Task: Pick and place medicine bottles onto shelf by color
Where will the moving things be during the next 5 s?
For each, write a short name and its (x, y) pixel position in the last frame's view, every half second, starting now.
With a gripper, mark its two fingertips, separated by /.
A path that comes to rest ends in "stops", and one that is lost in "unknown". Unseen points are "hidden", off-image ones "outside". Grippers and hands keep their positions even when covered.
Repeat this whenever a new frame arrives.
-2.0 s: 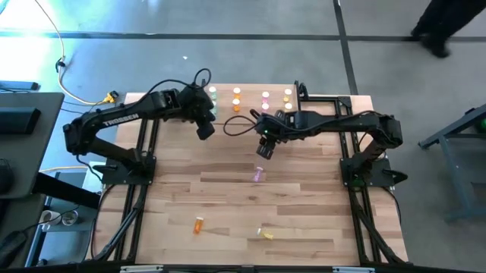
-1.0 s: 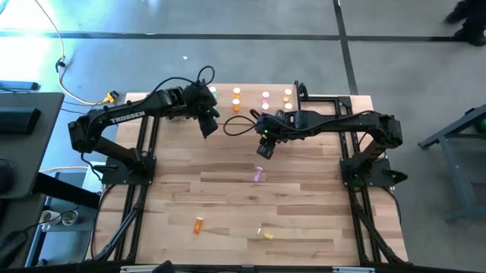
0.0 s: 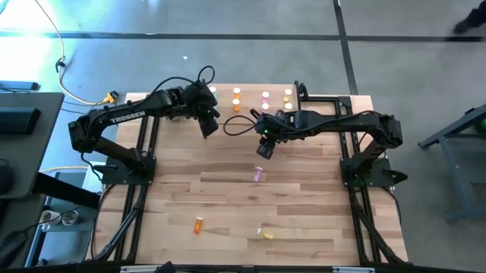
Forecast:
robot's left gripper: (212, 110)/(214, 115) (212, 111)/(214, 115) (212, 111)/(214, 116) (212, 111)/(214, 116) (212, 111)/(214, 116) (211, 110)/(215, 116) (212, 109)/(216, 115) (206, 106)/(210, 112) (203, 130)/(206, 137) (198, 157)/(201, 164) (192, 181)/(195, 187)
robot's right gripper: (261, 140)/(265, 132) (261, 141)/(265, 133) (261, 141)/(265, 134) (261, 141)/(265, 134) (261, 141)/(265, 134) (261, 141)/(265, 134) (261, 142)/(265, 135) (261, 145)/(265, 138) (268, 162)/(270, 154) (274, 176)/(277, 167) (276, 190)/(280, 182)

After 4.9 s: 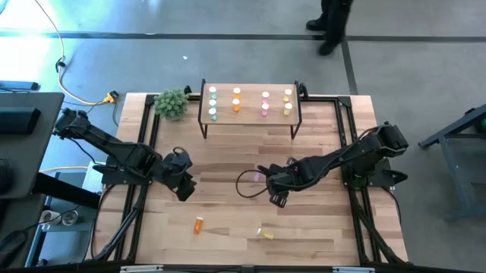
robot's left gripper: (193, 177)/(196, 182) (193, 201)/(196, 207) (192, 222)/(194, 229) (197, 235)/(199, 242) (202, 248)/(203, 254) (195, 226)/(199, 232) (190, 223)/(195, 229) (192, 223)/(197, 228) stops
robot's right gripper: (275, 187)/(279, 179) (277, 195)/(281, 187) (276, 196)/(280, 188) (275, 197)/(279, 189) stops

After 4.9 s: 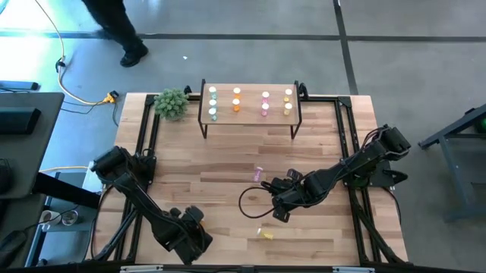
orange medicine bottle: (198, 225) hidden (207, 221) (215, 213) (230, 194) (242, 176) (249, 160) (254, 145) (257, 140) stops
robot's left gripper: (194, 225)/(200, 230) (192, 226)/(197, 231) (194, 227)/(197, 231) (211, 215)/(214, 219) (225, 195)/(227, 200) (238, 176)/(239, 181) (246, 161)/(248, 166) (251, 146)/(253, 151) (256, 139)/(258, 144) stops
robot's right gripper: (275, 200)/(278, 192) (275, 201)/(278, 192) (275, 202)/(278, 193) (268, 207)/(267, 197) (265, 207)/(262, 197) (277, 188)/(274, 177) (282, 169)/(282, 158) (273, 146)/(275, 136) (271, 137)/(272, 125) (262, 139)/(263, 127) (261, 142)/(261, 130)

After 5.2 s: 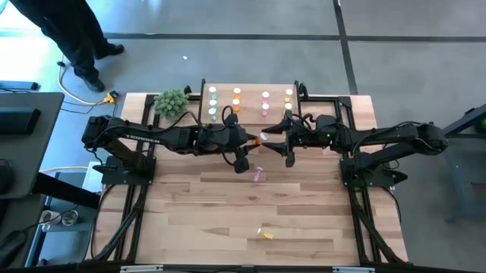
orange medicine bottle: (260, 140) (260, 140) (260, 140) (260, 140) (258, 132) (255, 119) (245, 114) (239, 113) stops
robot's left gripper: (258, 139)/(260, 144) (258, 139)/(260, 144) (258, 139)/(260, 144) (258, 139)/(259, 146) (248, 138)/(251, 149) (232, 138)/(234, 149) (226, 147)/(229, 157) (222, 153)/(225, 163) stops
robot's right gripper: (261, 143)/(261, 132) (259, 145)/(259, 135) (259, 143)/(259, 137) (259, 142)/(259, 137) (259, 136)/(260, 131) (258, 120)/(259, 114) (241, 115)/(242, 110) (234, 115)/(236, 110) (233, 112)/(235, 107) (232, 116)/(234, 111) (233, 116)/(234, 112)

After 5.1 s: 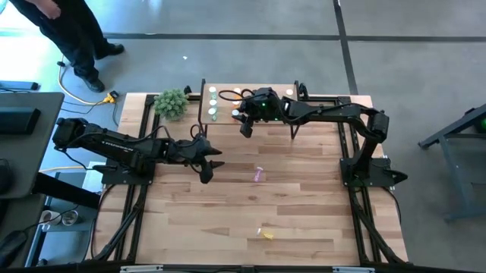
robot's right gripper: (233, 116)/(234, 112) (233, 116)/(236, 110) (233, 116)/(236, 109) (235, 116)/(238, 109) (250, 131)/(251, 123) (266, 168)/(267, 160) (272, 193)/(272, 185) (265, 209)/(267, 200) (265, 233)/(266, 225) (266, 240)/(266, 231) (266, 239)/(267, 231)

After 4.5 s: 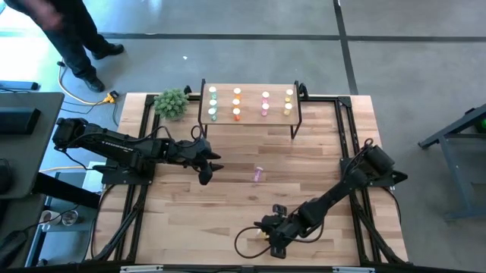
yellow medicine bottle: (265, 234) (265, 234) (265, 234) (264, 233) (264, 232) (248, 210) (241, 186) (236, 165) (235, 158) (233, 151) (233, 150)
robot's left gripper: (221, 158)/(223, 167) (220, 158)/(223, 167) (220, 158)/(223, 167) (221, 157)/(223, 165) (221, 159)/(223, 168) (224, 160)/(224, 170) (231, 156)/(230, 167) (233, 153)/(230, 164) (231, 148)/(229, 160) (236, 142)/(236, 154) (238, 143)/(238, 153)
robot's right gripper: (266, 240)/(266, 231) (266, 239)/(267, 231) (267, 239)/(269, 232) (268, 236)/(269, 232) (266, 235)/(267, 232) (252, 220)/(253, 216) (239, 188)/(241, 184) (236, 166)/(238, 162) (235, 156)/(237, 152) stops

